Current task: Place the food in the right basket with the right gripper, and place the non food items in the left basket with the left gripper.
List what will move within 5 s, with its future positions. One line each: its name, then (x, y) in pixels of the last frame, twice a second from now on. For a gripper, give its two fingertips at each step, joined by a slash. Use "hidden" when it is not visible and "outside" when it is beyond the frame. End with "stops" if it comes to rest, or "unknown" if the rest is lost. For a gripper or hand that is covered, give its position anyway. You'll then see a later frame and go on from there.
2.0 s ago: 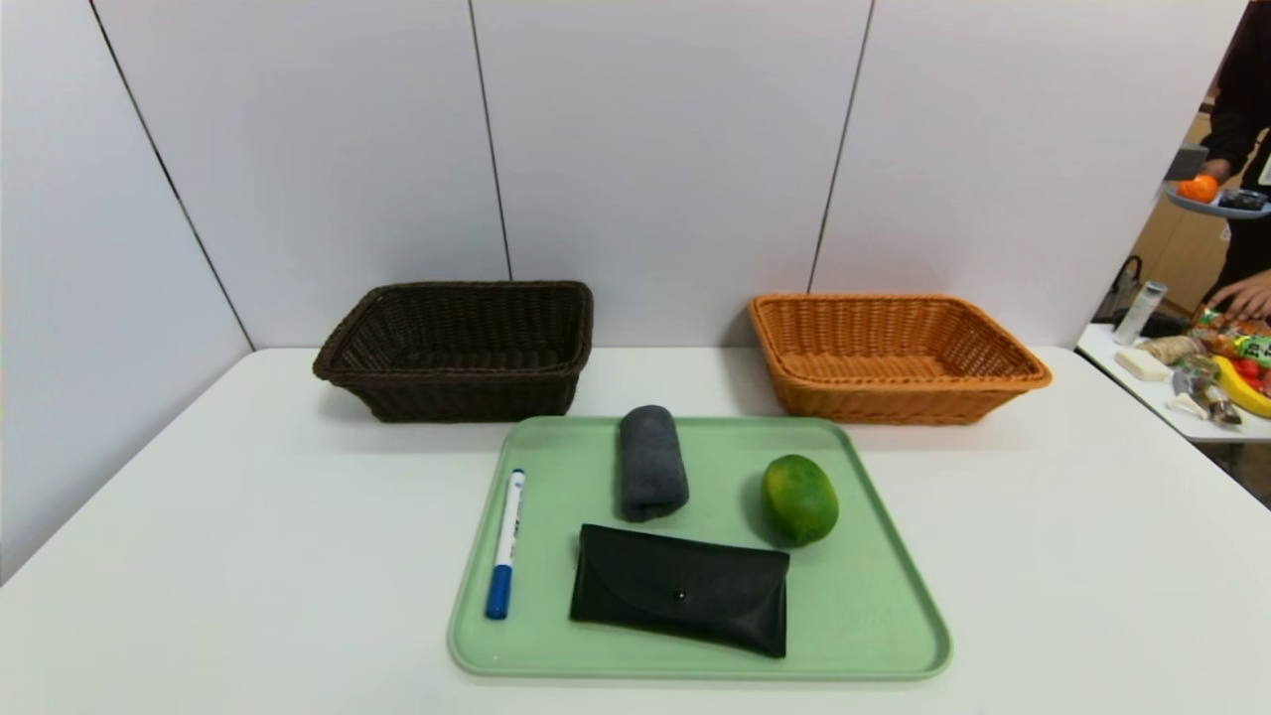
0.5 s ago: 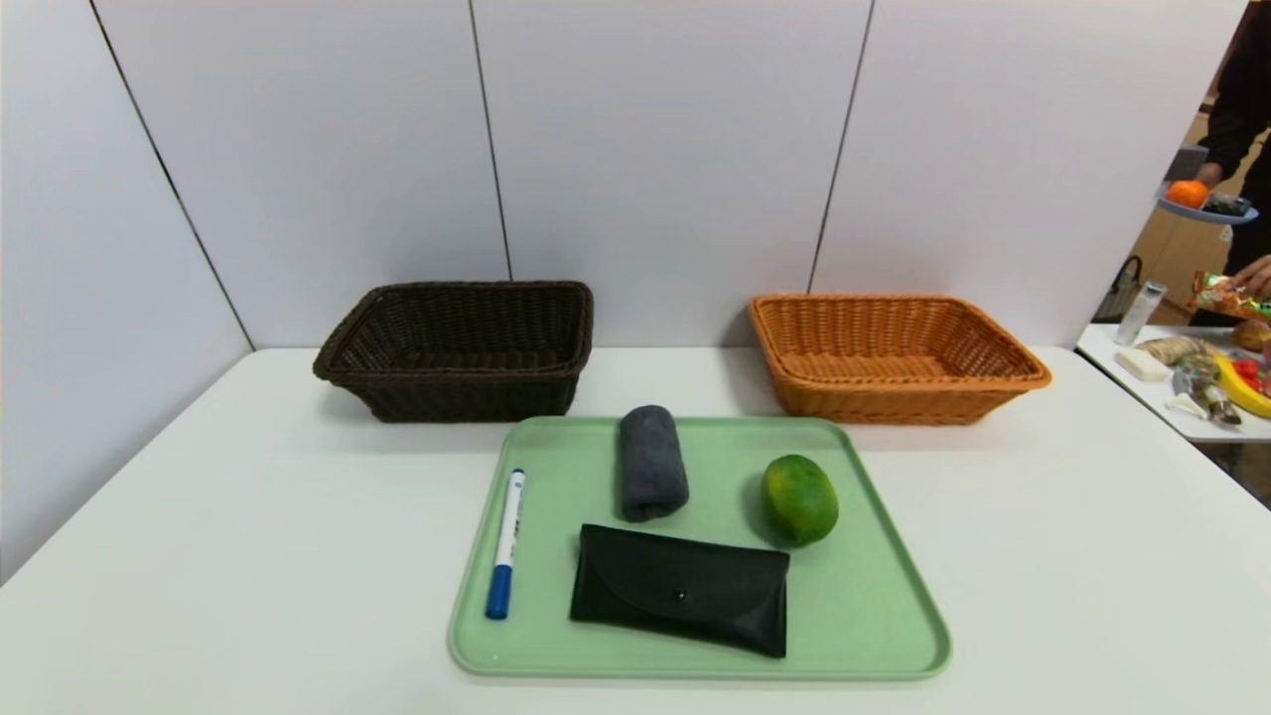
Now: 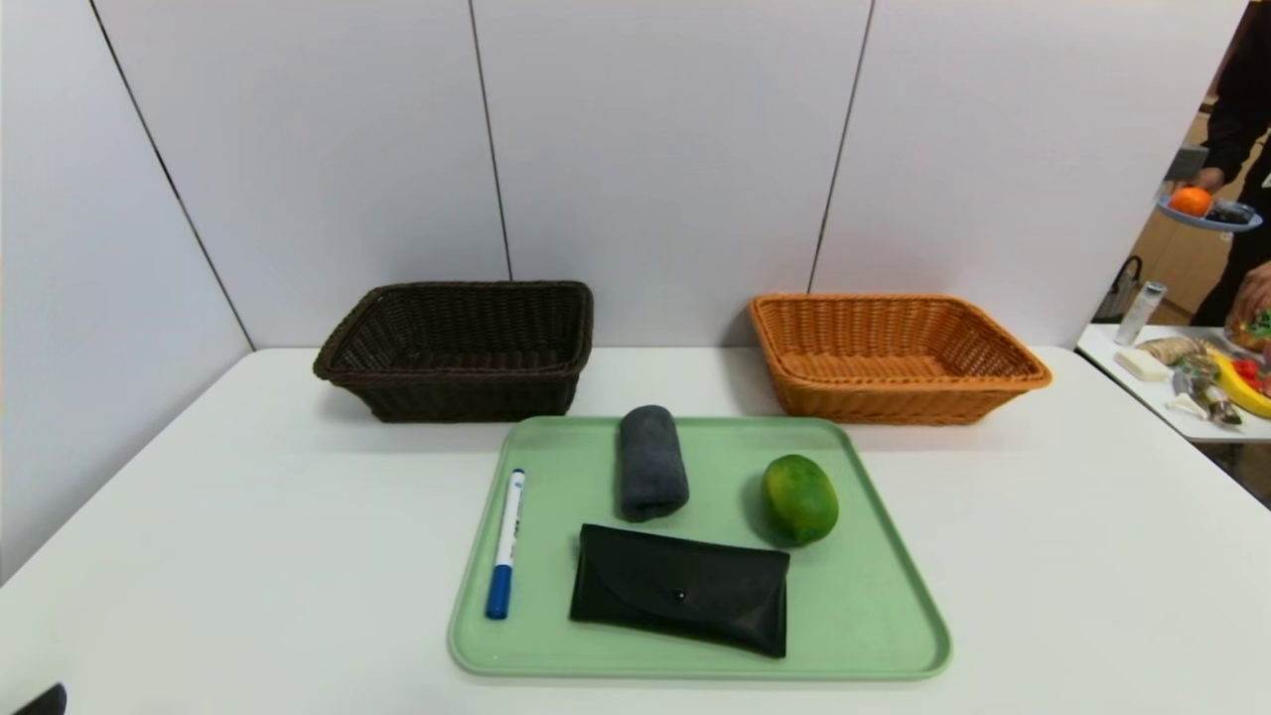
robot's left gripper: outside/(55, 671) (72, 473)/(198, 491) (248, 476)/(356, 489) (375, 486)/(489, 487) (461, 504)/(575, 519) (495, 508)/(604, 521) (497, 504)/(602, 508) (497, 503)/(601, 507) (493, 504)/(595, 507) stops
robot's right gripper: outside outside (1150, 559)/(1234, 517) (999, 542)/(1071, 497) (961, 544)/(1034, 505) (954, 550)/(1027, 512) (956, 558)/(1029, 518) (957, 562)/(1030, 521) stops

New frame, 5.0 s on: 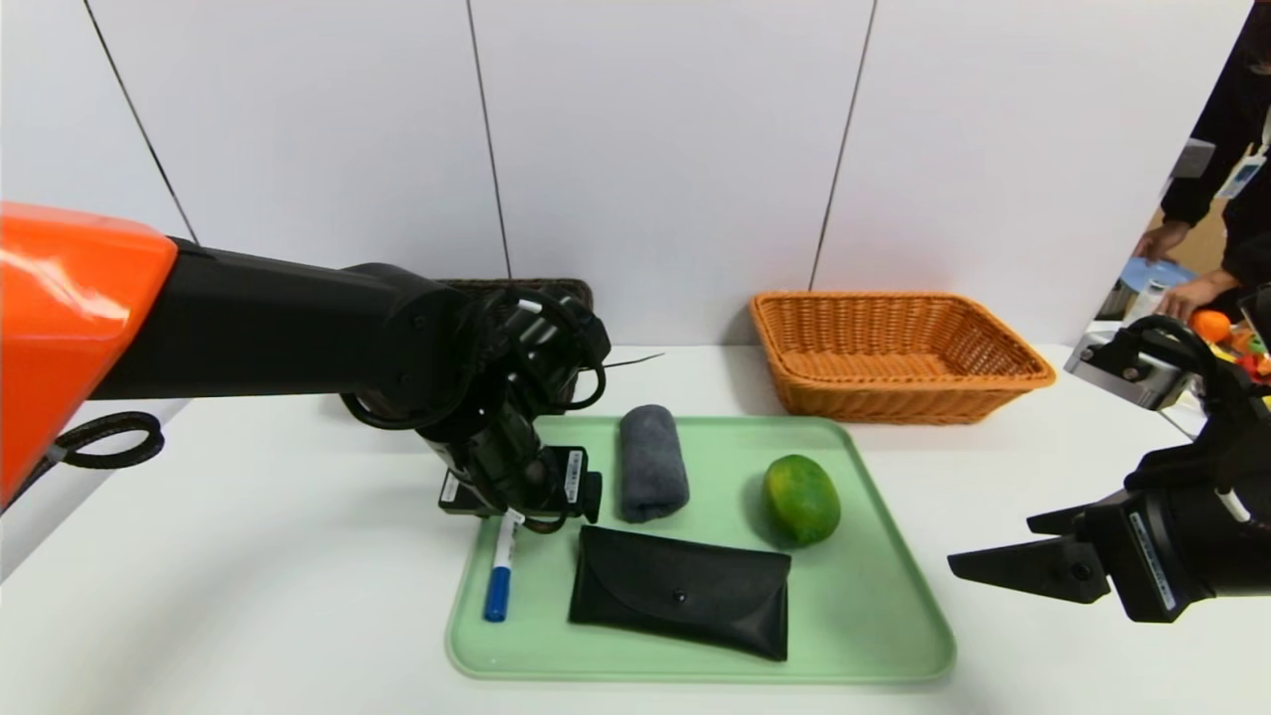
white marker with blue cap: (506, 544) (506, 544) (509, 545) (516, 546) (534, 550) (526, 471) (483, 362) (394, 292) (371, 290) (392, 316) (412, 342)
robot's left gripper: (491, 511)/(590, 513) (497, 518)/(595, 520) (498, 522)/(596, 524) (520, 525)/(574, 527) (543, 526)/(551, 526) (536, 454)/(545, 454) (489, 336)/(497, 339) (405, 275)/(410, 279) (388, 282)/(391, 288) (404, 288)/(407, 293) (432, 309)/(434, 315)

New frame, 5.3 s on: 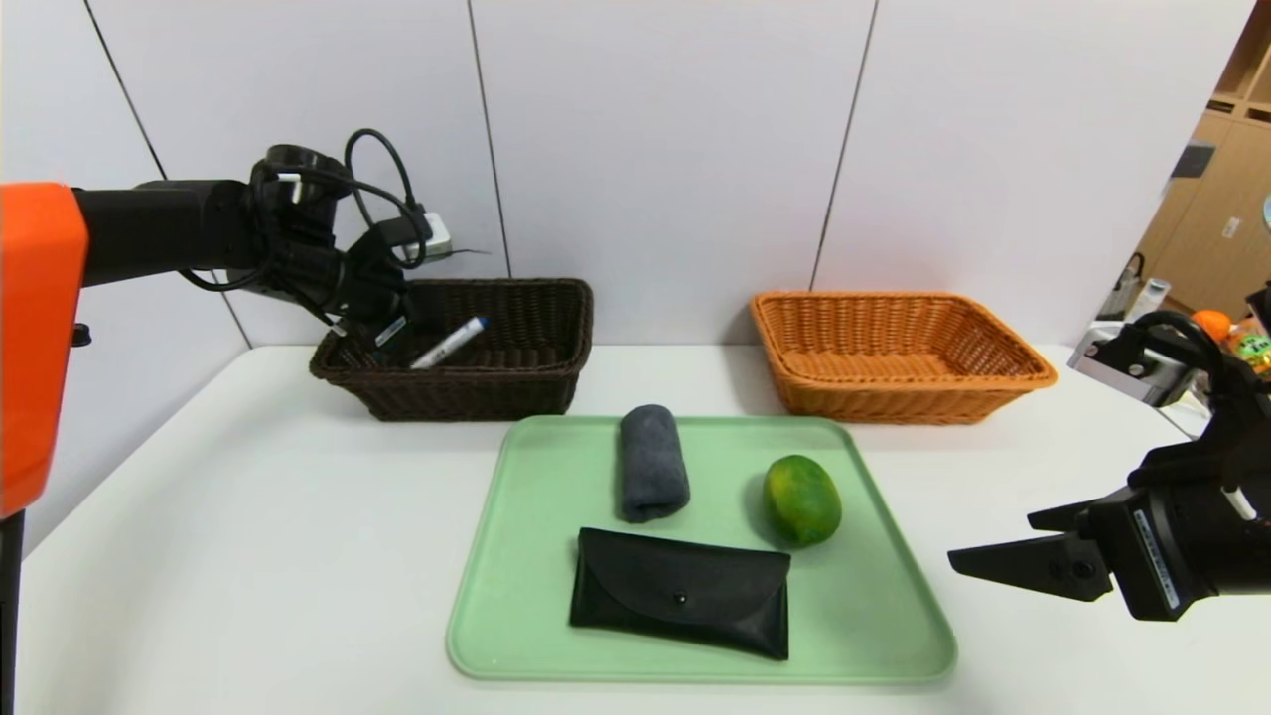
rolled gray towel: (651, 463) (651, 463) (651, 463) (651, 463) (651, 463) (651, 463) (651, 463) (651, 463) (650, 463) (648, 464) (640, 432)
robot's left gripper: (439, 310)/(449, 329) (438, 283)/(467, 319) (443, 266)/(500, 286) (451, 344)/(530, 339) (498, 407)/(588, 415) (564, 425)/(667, 422) (595, 438)/(691, 437) (614, 449)/(707, 456) (614, 462)/(703, 471) (630, 470)/(684, 476) (648, 443)/(660, 444)
robot's right gripper: (961, 565)/(1034, 523) (963, 565)/(1035, 522) (972, 562)/(1043, 519) (983, 570)/(1054, 524) (990, 573)/(1062, 527) (989, 577)/(1061, 531) (989, 577)/(1060, 532) (994, 584)/(1066, 539) (1001, 587)/(1073, 541) stops

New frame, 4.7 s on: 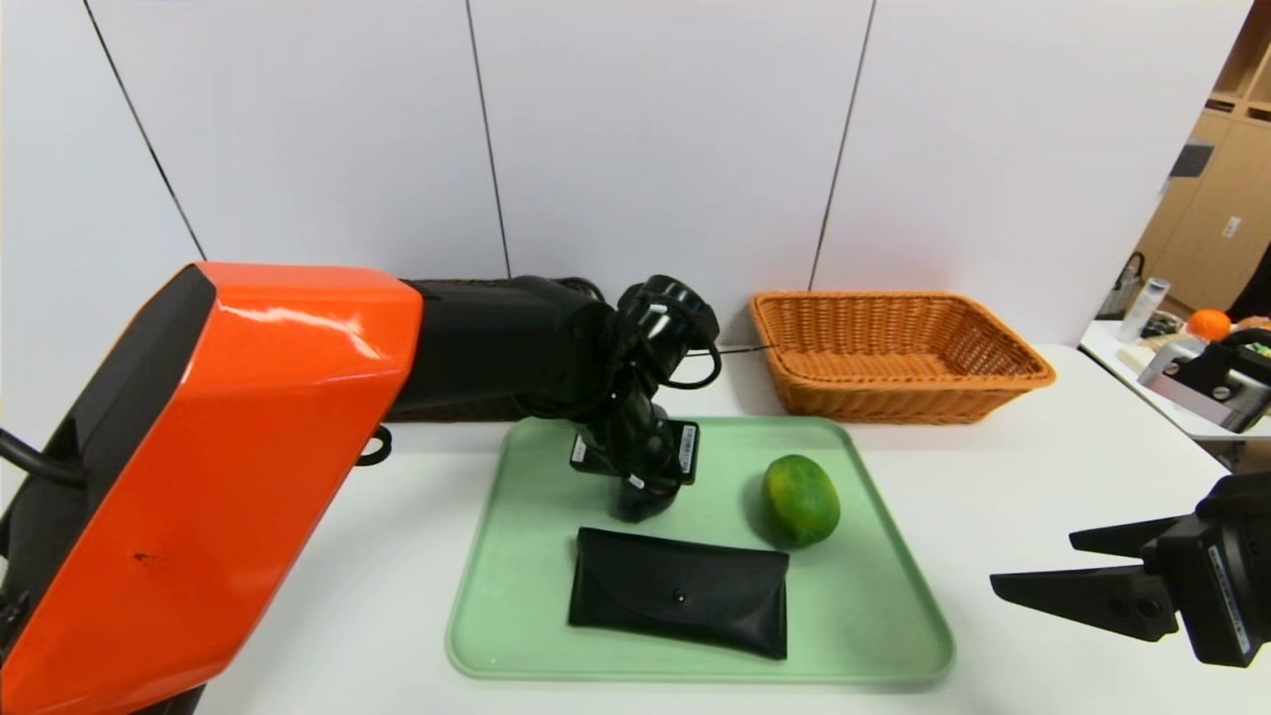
rolled gray towel: (647, 465) (633, 403) (555, 314) (461, 276) (469, 280) (491, 293) (496, 306) (500, 363) (500, 363) (500, 363) hidden
robot's left gripper: (644, 470)/(666, 472) (638, 413)/(651, 414) (558, 326)/(569, 329) (458, 290)/(465, 295) (472, 293)/(476, 299) (501, 302)/(505, 308) (493, 300)/(511, 322) (482, 285)/(516, 315) (477, 280)/(528, 293) (510, 316)/(585, 322) (562, 358)/(641, 385)
robot's right gripper: (1003, 590)/(1075, 543) (1004, 590)/(1076, 544) (988, 558)/(1060, 514) (983, 558)/(1054, 515) (983, 560)/(1055, 519) (984, 562)/(1057, 522) (984, 568)/(1058, 528) (987, 564)/(1060, 525) (990, 558)/(1063, 519) (988, 548)/(1060, 508) (989, 549)/(1061, 508)

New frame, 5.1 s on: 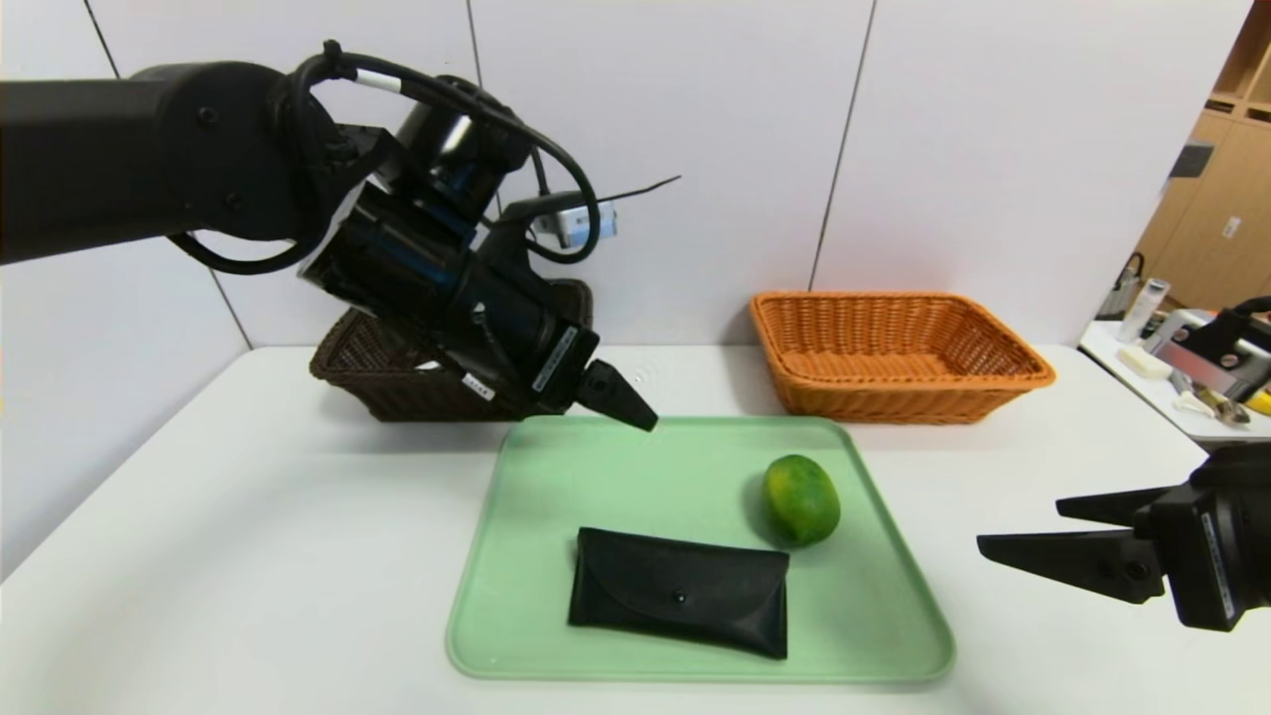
black leather glasses case: (679, 590) (679, 590) (679, 590) (679, 590) (679, 590) (679, 590) (679, 590) (679, 590) (679, 590) (682, 582) (679, 554)
robot's left gripper: (581, 379)/(653, 419) (639, 441)/(665, 537) (667, 509)/(670, 624) (683, 527)/(687, 641) (691, 524)/(697, 637) (684, 529)/(689, 643) (681, 535)/(687, 649) (678, 538)/(689, 651) (678, 540)/(689, 652) (681, 564)/(687, 618) (681, 553)/(685, 586)
robot's right gripper: (989, 552)/(1061, 511) (990, 555)/(1063, 517) (991, 561)/(1065, 523) (995, 565)/(1068, 527) (1000, 562)/(1075, 525) stops

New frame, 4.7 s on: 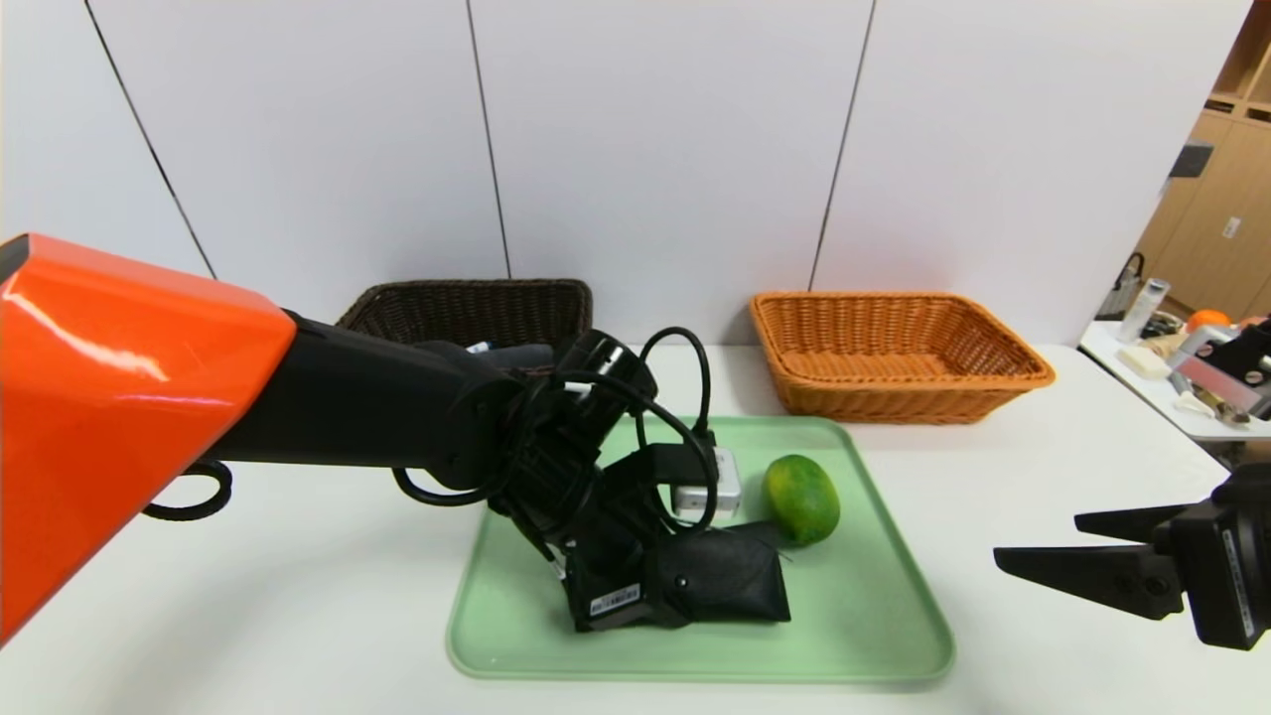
black leather glasses case: (683, 578) (678, 543) (610, 440) (537, 333) (471, 249) (444, 268) (439, 284) (441, 310) (446, 333) (449, 344) (449, 344)
robot's left gripper: (682, 565)/(687, 613) (677, 541)/(681, 574) (651, 460)/(659, 492) (549, 287)/(565, 307) (472, 253)/(485, 272) (446, 271)/(454, 289) (449, 287)/(453, 306) (453, 307)/(457, 326) (451, 293)/(467, 339) (424, 267)/(470, 302) (460, 336)/(532, 347)
robot's right gripper: (1006, 563)/(1080, 525) (1010, 564)/(1084, 525) (1016, 563)/(1090, 524) (1017, 566)/(1090, 527) (1011, 565)/(1085, 527) (1012, 578)/(1087, 539) (1012, 585)/(1086, 544) (1005, 582)/(1080, 542) (1002, 583)/(1078, 545) (1004, 574)/(1080, 536) (983, 539)/(1059, 505)

